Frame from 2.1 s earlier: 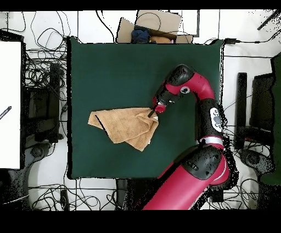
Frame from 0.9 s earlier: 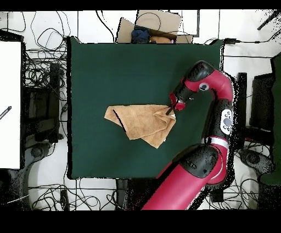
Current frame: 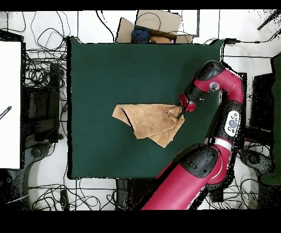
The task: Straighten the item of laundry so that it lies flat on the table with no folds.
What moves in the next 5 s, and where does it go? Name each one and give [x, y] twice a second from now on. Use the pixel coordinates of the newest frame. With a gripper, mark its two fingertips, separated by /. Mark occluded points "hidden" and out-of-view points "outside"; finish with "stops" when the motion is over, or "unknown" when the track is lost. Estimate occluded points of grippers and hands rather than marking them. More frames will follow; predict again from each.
tan towel: [152, 122] [152, 122] [152, 121] [150, 116] [148, 110] stops
gripper: [177, 118]/[175, 113] [177, 118]/[175, 112] [177, 117]/[174, 112] [170, 107]/[168, 101] [160, 95]/[159, 88] [162, 111]/[160, 104] [163, 124]/[160, 118] [155, 119]/[154, 110] [144, 119]/[145, 111] [114, 142]/[115, 133] [106, 153]/[108, 144]

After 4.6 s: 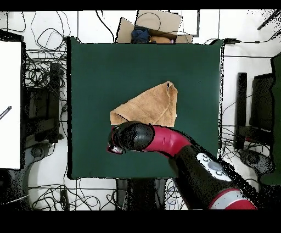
gripper: [110, 146]/[111, 137] [104, 153]/[107, 144] [91, 162]/[93, 153] [77, 184]/[77, 176] [85, 184]/[85, 177] [98, 179]/[98, 173] [106, 168]/[106, 163] [109, 162]/[109, 157] [111, 159]/[111, 154] stops

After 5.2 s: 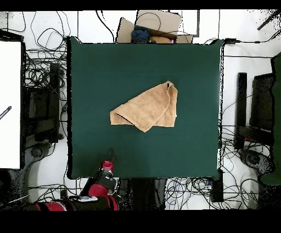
gripper: [113, 156]/[113, 152] [113, 156]/[113, 151] [113, 156]/[113, 151] [113, 155]/[114, 150] [114, 155]/[115, 150] [114, 155]/[115, 149] [114, 155]/[115, 149] [113, 154]/[114, 149] [107, 148]/[107, 142] [102, 146]/[103, 140] [103, 144]/[103, 139]

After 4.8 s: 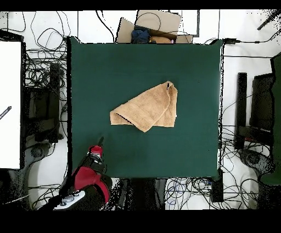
gripper: [102, 145]/[102, 139] [104, 144]/[104, 139] [106, 142]/[105, 137] [108, 140]/[107, 136] [114, 135]/[114, 130] [118, 130]/[118, 125] [118, 129]/[118, 124] [119, 127]/[119, 122] [121, 124]/[121, 119] stops

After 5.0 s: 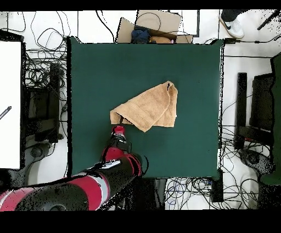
gripper: [122, 124]/[122, 118] [123, 123]/[122, 118] [123, 125]/[123, 120] [124, 124]/[124, 119] [128, 124]/[128, 118] [130, 123]/[131, 117] [130, 122]/[131, 116] [130, 122]/[131, 116] stops

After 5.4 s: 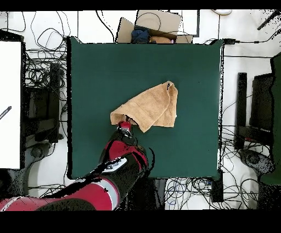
tan towel: [148, 109] [148, 109] [148, 109] [148, 109] [148, 108] [148, 108] [148, 107] [148, 105] stops
gripper: [128, 122]/[129, 116] [128, 122]/[129, 116] [129, 121]/[129, 115] [133, 117]/[133, 111] [133, 114]/[133, 108] [133, 112]/[133, 106] [132, 109]/[132, 103] [135, 104]/[135, 98] [137, 101]/[136, 95] [139, 103]/[138, 97] [140, 104]/[136, 98]

